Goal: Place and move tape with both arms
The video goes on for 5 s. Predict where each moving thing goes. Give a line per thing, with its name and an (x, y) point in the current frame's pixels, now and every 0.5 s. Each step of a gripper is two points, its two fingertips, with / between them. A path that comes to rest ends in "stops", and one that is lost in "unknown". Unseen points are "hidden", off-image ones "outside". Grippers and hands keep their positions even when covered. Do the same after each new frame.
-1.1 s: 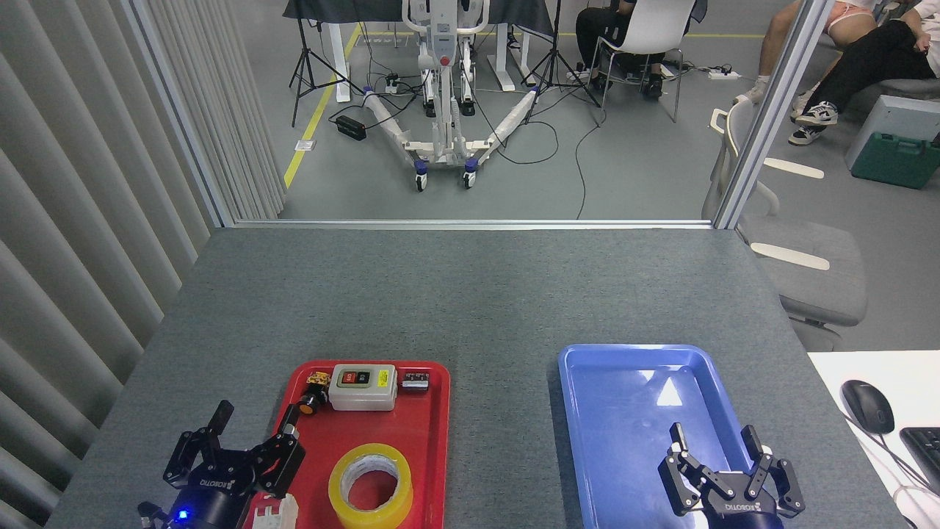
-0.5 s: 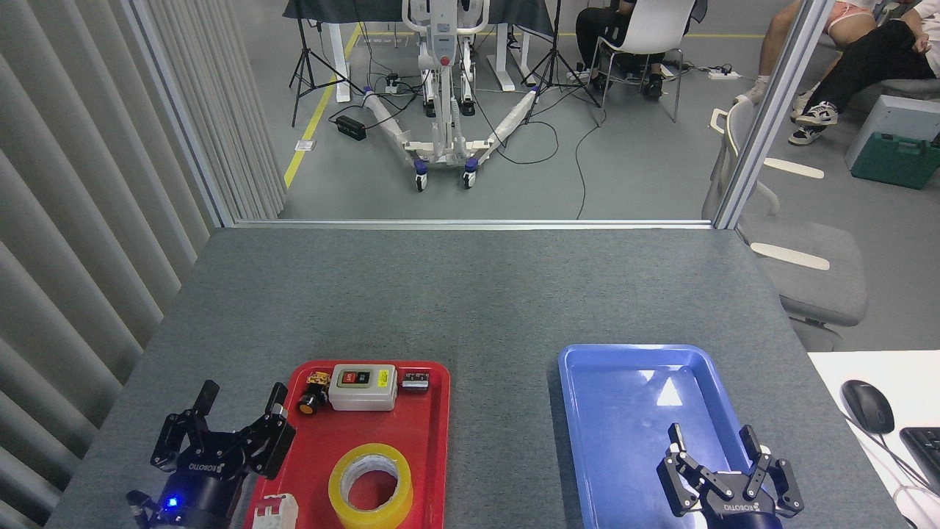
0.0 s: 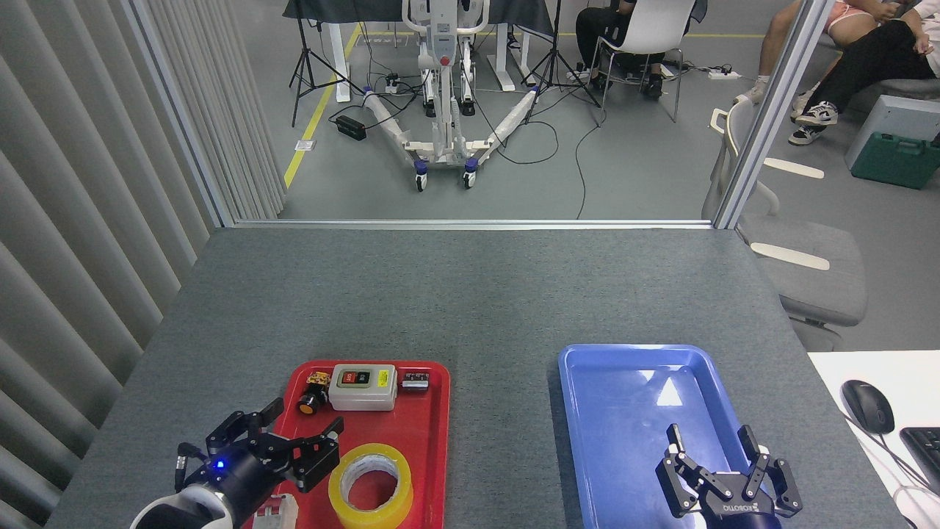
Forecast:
yellow tape roll: (370, 486) (370, 486) (370, 486) (375, 492) (440, 463) (506, 447) (521, 466) (524, 467) (543, 481) (592, 459) (656, 428)
robot's left gripper: (285, 404)/(340, 421) (318, 430)/(366, 456) (331, 452)/(366, 474) (355, 475)/(355, 475) (443, 420)/(443, 420) (494, 432)/(494, 432) (511, 449)/(511, 449) (514, 449)/(514, 449) (493, 446)/(510, 462) (379, 404)/(403, 385) (282, 360)/(333, 359)
robot's right gripper: (739, 426)/(673, 426) (746, 426)/(679, 425) (745, 426)/(679, 425) (744, 427)/(678, 427) (739, 426)/(674, 427) (657, 440)/(609, 485) (572, 464)/outside (523, 490)/(501, 522) (513, 500)/(506, 510) (559, 477)/(559, 477) (628, 435)/(628, 435)

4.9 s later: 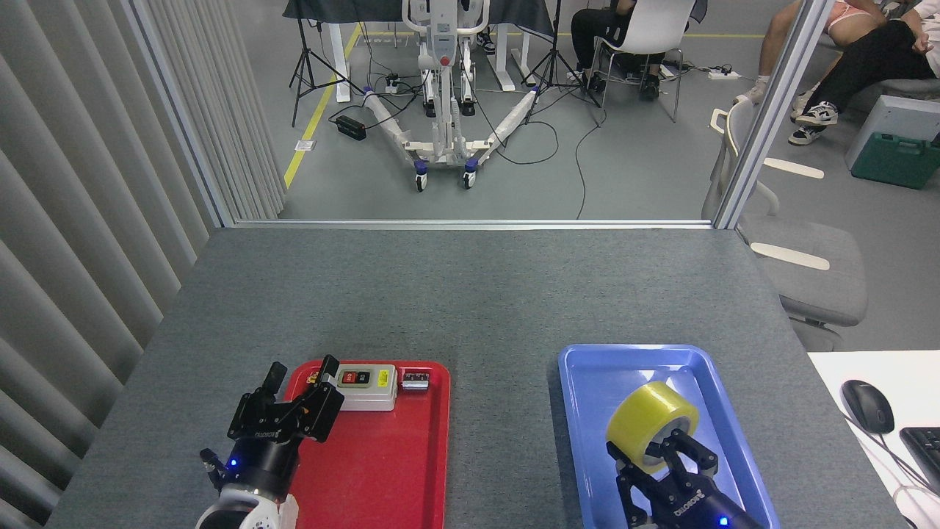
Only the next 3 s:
yellow tape roll: (652, 426) (678, 438) (672, 446) (655, 444) stops
robot's left gripper: (282, 361)/(329, 355) (306, 371)/(365, 384) (285, 367)/(345, 374) (281, 367)/(342, 372) (283, 366)/(344, 371) (290, 368)/(350, 374) (292, 374)/(351, 379)
robot's right gripper: (618, 439)/(618, 439) (647, 449)/(647, 449) (673, 448)/(618, 464) (675, 419)/(618, 433) (737, 390)/(672, 393) (751, 403)/(684, 400) (747, 403)/(682, 396)

